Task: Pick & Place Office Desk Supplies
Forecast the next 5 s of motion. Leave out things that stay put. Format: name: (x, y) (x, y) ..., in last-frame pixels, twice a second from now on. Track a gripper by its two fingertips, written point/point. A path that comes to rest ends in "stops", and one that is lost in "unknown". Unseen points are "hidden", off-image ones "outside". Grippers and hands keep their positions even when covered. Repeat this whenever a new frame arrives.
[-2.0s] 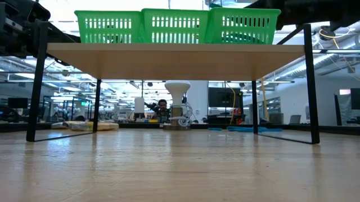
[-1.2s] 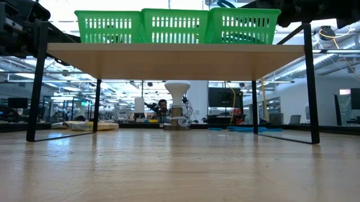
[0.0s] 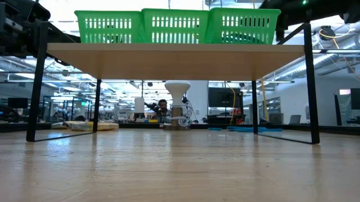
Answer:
robot's right gripper: (240, 25)/(243, 30) (255, 61)/(263, 62) (255, 95)/(264, 97) (244, 111)/(251, 114) (222, 105)/(228, 107) (218, 119)/(224, 121) (215, 124)/(221, 126) (220, 127)/(222, 127) (221, 127)/(221, 127) (221, 114)/(221, 114) (217, 117)/(221, 117)

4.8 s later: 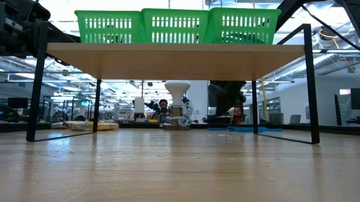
coiled blue cable: (222, 129) (222, 129) (222, 129) (222, 129) (222, 129) (224, 96) (226, 40) (227, 32) (230, 27) (235, 39) (235, 39)
robot's right gripper: (217, 113)/(218, 113) (215, 119)/(221, 118) (218, 126)/(222, 125) (222, 129)/(225, 128) (223, 127)/(223, 127) (224, 98)/(224, 98) (226, 68)/(226, 68) (223, 42)/(223, 42) (228, 17)/(228, 17) (233, 16)/(232, 18) (232, 14)/(230, 21)

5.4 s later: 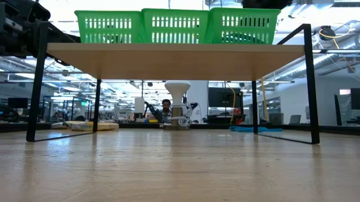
coiled blue cable: (263, 130) (263, 130) (263, 130) (263, 130) (263, 130) (263, 130) (264, 129) (268, 126) (273, 123) (278, 121) (281, 126)
robot's right gripper: (235, 35)/(239, 34) (258, 80)/(263, 78) (261, 111)/(267, 111) (259, 122)/(265, 122) (249, 126)/(257, 126) (252, 127)/(257, 126) (254, 127)/(255, 126) (251, 107)/(251, 107) (256, 94)/(256, 94) (275, 115)/(275, 115) (274, 120)/(279, 120)

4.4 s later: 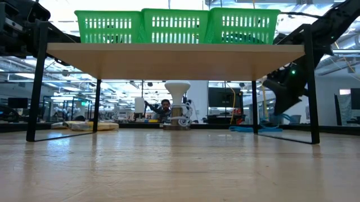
coiled blue cable: (277, 120) (281, 125) (285, 130) (282, 130) (281, 128) (281, 130) (281, 130) (281, 130) (281, 130) (277, 122) (270, 109)
robot's right gripper: (273, 112)/(273, 112) (276, 120)/(279, 120) (276, 120)/(282, 121) (273, 127)/(279, 128) (274, 126)/(281, 126) (273, 123)/(277, 124) (272, 125)/(276, 125) (272, 127)/(280, 128) (276, 128)/(280, 129) (280, 130)/(280, 130) (269, 103)/(269, 103)

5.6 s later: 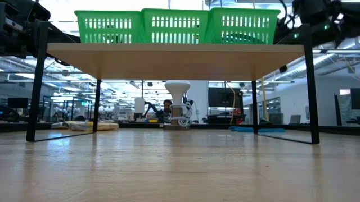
coiled blue cable: hidden (231, 19) (228, 11) (237, 36) stops
robot's right gripper: (245, 58)/(245, 58) (234, 10)/(234, 10) (230, 3)/(230, 4) (231, 1)/(229, 9) (241, 16)/(243, 21) (260, 70)/(266, 71) (254, 107)/(261, 109) (243, 119)/(250, 121) (247, 127)/(254, 127) (256, 131)/(261, 130) (258, 131)/(259, 131)

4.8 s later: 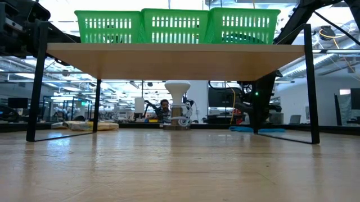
coiled blue cable: (251, 129) (249, 116) (246, 104) (243, 84) (240, 55) (236, 30) (235, 21) (240, 14) (240, 34) stops
robot's right gripper: (257, 131)/(259, 131) (256, 130)/(256, 130) (248, 111)/(248, 111) (237, 81)/(237, 81) (227, 54)/(227, 54) (225, 32)/(225, 32) (229, 14)/(229, 14) (233, 7)/(233, 8) (234, 4)/(232, 11) (224, 20)/(226, 23) (233, 54)/(238, 55)

